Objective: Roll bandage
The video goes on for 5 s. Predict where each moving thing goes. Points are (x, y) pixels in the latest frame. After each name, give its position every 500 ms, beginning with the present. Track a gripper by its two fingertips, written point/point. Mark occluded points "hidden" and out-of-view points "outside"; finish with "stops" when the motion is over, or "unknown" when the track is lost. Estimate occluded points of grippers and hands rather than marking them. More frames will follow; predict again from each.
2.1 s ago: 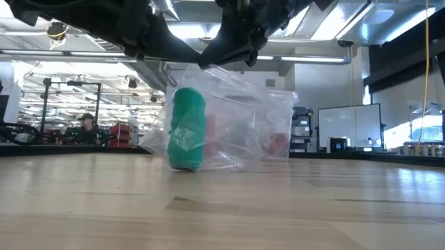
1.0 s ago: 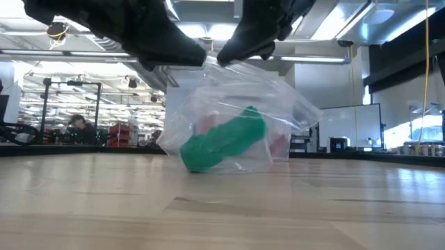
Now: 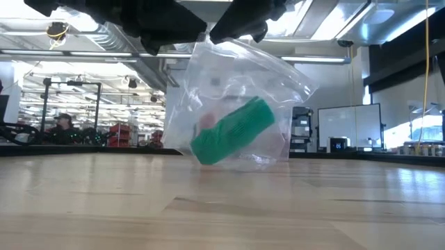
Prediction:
clear zip bag: (235, 106) (232, 106) (229, 106) (231, 107) (230, 107) (220, 101) (209, 96) (219, 98) (241, 114) (233, 112) (219, 106)
green bandage roll: (232, 131) (227, 133) (222, 135) (227, 139) (229, 140) (215, 131) (201, 123) (215, 126) (239, 142) (233, 141) (221, 137)
robot's left gripper: (207, 38)/(207, 31) (210, 41)/(210, 40) (208, 39)/(208, 39) (203, 27)/(203, 27) (205, 34)/(205, 28) (197, 32)/(195, 23) (201, 28)/(200, 21) (201, 24)/(201, 24) (188, 40)/(188, 40) (198, 25)/(198, 22) (216, 43)/(214, 38)
robot's right gripper: (213, 38)/(213, 40) (210, 35)/(211, 37) (225, 50)/(225, 52) (260, 80)/(259, 81) (222, 48)/(222, 50) (208, 32)/(208, 34) (206, 30)/(206, 32) (207, 31)/(207, 33) (245, 69)/(244, 70) (246, 70)/(245, 71) (228, 55)/(228, 56)

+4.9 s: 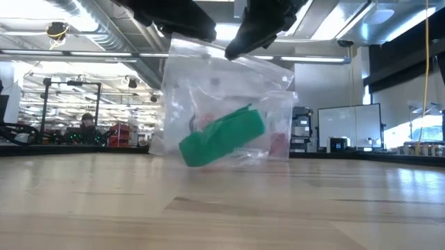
clear zip bag: (220, 106) (218, 107) (217, 108) (216, 109) (214, 110) (217, 114) (224, 114) (230, 115) stops
green bandage roll: (222, 137) (220, 136) (218, 136) (217, 137) (216, 138) (217, 141) (223, 143) (226, 147) stops
robot's left gripper: (217, 38)/(215, 33) (214, 55)/(213, 50) (213, 57)/(213, 57) (214, 56)/(214, 56) (212, 58)/(212, 58) (208, 64)/(208, 64) (215, 33)/(215, 29) (187, 50)/(188, 49) (179, 79)/(183, 79) (178, 87)/(184, 79) (179, 91)/(185, 83)
robot's right gripper: (228, 54)/(227, 56) (227, 54)/(227, 55) (224, 51)/(224, 53) (222, 48)/(222, 52) (234, 61)/(234, 62) (288, 93)/(286, 94) (296, 66)/(291, 68) (269, 49)/(268, 48) (277, 76)/(282, 79) (286, 90)/(291, 101) (283, 87)/(291, 104)

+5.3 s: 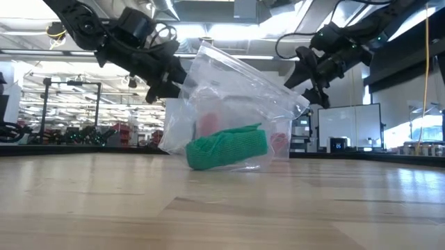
clear zip bag: (231, 115) (231, 115) (231, 115) (231, 115) (231, 115) (231, 115) (231, 115) (231, 115) (231, 115) (230, 115) (242, 109)
green bandage roll: (227, 147) (227, 147) (227, 147) (227, 147) (227, 147) (227, 147) (227, 147) (227, 147) (226, 147) (226, 147) (239, 137)
clear plastic bin: (245, 126) (254, 127) (262, 127) (270, 128) (273, 128) (277, 128) stops
clear lid with black handle: (245, 94) (247, 85) (248, 77) (249, 68) (295, 66) (342, 63) (362, 89) (391, 141) (398, 157) (399, 164) (400, 167)
robot's left gripper: (188, 96)/(195, 87) (190, 94)/(196, 85) (192, 92)/(198, 83) (193, 92)/(198, 83) (186, 52)/(188, 41) (170, 54)/(171, 43) (172, 46)/(172, 34) (169, 43)/(167, 27) (172, 60)/(169, 45) stops
robot's right gripper: (281, 88)/(289, 104) (282, 72)/(287, 87) (273, 58)/(276, 74) (267, 55)/(268, 60) (276, 15)/(276, 17) (361, 7)/(360, 8) (400, 60)/(395, 60) outside outside (264, 80)/(259, 87) (248, 79)/(248, 79)

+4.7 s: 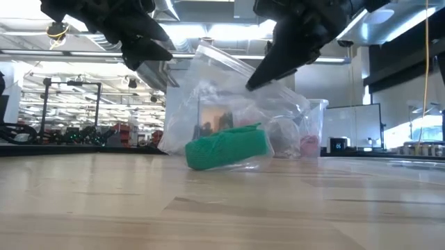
clear zip bag: (230, 115) (249, 105) (269, 95) (288, 85) (294, 91) (294, 104) (289, 121) stops
green bandage roll: (226, 147) (247, 131) (268, 114) (289, 98) (292, 104) (291, 113) (287, 123) stops
robot's left gripper: (171, 58)/(167, 43) (171, 61)/(169, 45) (172, 61)/(172, 47) (176, 56)/(177, 40) (185, 36)/(185, 17) (191, 58)/(193, 42) (195, 61)/(197, 45) (195, 62)/(196, 46) (195, 61)/(196, 45) (198, 64)/(199, 50) (205, 88)/(207, 77)
robot's right gripper: (250, 86)/(248, 89) (256, 31)/(256, 31) (294, 26)/(295, 26) (292, 65)/(293, 65) (311, 78)/(312, 78) (297, 99)/(298, 99) (294, 117)/(294, 117) (293, 111)/(304, 110) (303, 83)/(315, 83) (336, 32)/(335, 44) (381, 99)/(379, 114)

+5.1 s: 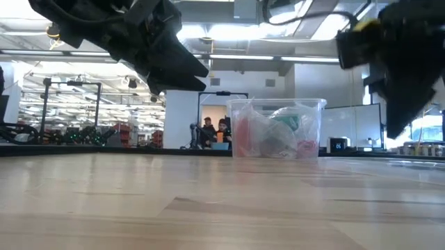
clear lid with black handle: (400, 167) (386, 166) (353, 126) (331, 53) (336, 49) (324, 59) (307, 58) (282, 66) (257, 47) (259, 34) (260, 21)
robot's left gripper: (205, 89)/(207, 78) (205, 89)/(206, 78) (210, 75)/(210, 63) (221, 13)/(211, 4) (225, 7)/(217, 2) (222, 18)/(212, 15) (223, 22)/(215, 18) (224, 13)/(223, 12) (230, 14)/(230, 14) outside outside
robot's right gripper: (387, 125)/(387, 136) (383, 180)/(384, 180) (376, 135)/(376, 135) outside outside outside outside outside outside (315, 25)/(314, 14) (270, 17)/(272, 2)

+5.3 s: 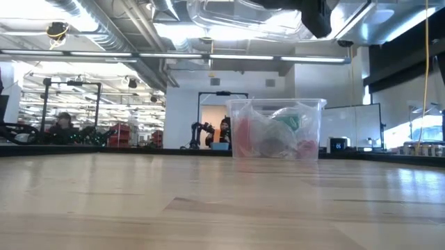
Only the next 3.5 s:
clear lid with black handle: (261, 12) (240, 13) (240, 8) (242, 5) (243, 1) (243, 1) (240, 2) (236, 10)
robot's right gripper: (265, 7)/outside (256, 5)/outside (252, 10)/outside outside outside outside outside outside

